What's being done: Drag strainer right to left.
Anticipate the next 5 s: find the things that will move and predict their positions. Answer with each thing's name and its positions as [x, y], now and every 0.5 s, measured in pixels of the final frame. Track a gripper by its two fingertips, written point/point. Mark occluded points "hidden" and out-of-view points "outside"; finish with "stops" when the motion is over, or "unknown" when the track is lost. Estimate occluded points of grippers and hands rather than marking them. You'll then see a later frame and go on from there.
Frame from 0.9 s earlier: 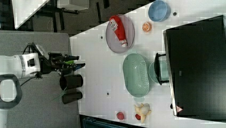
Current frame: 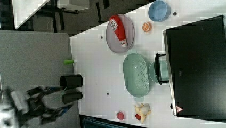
green oval strainer: [136, 75] [136, 75] [135, 76] [133, 77] [131, 78] [125, 80] [115, 81] [110, 82] [106, 82] [101, 82] [96, 83]
black robot gripper: [63, 89]/[73, 105] [104, 80]/[110, 95] [129, 75]/[132, 89] [129, 74]/[131, 88] [129, 74]/[131, 87] [124, 74]/[125, 87] [113, 74]/[116, 86] [107, 74]/[109, 86] [103, 75]/[104, 87] [99, 76]/[99, 87] [95, 77]/[95, 88]

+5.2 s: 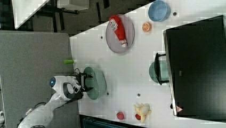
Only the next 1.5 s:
black robot gripper: [93, 77]/[94, 88] [86, 71]/[89, 82] [79, 65]/[84, 76] [73, 57]/[85, 72]

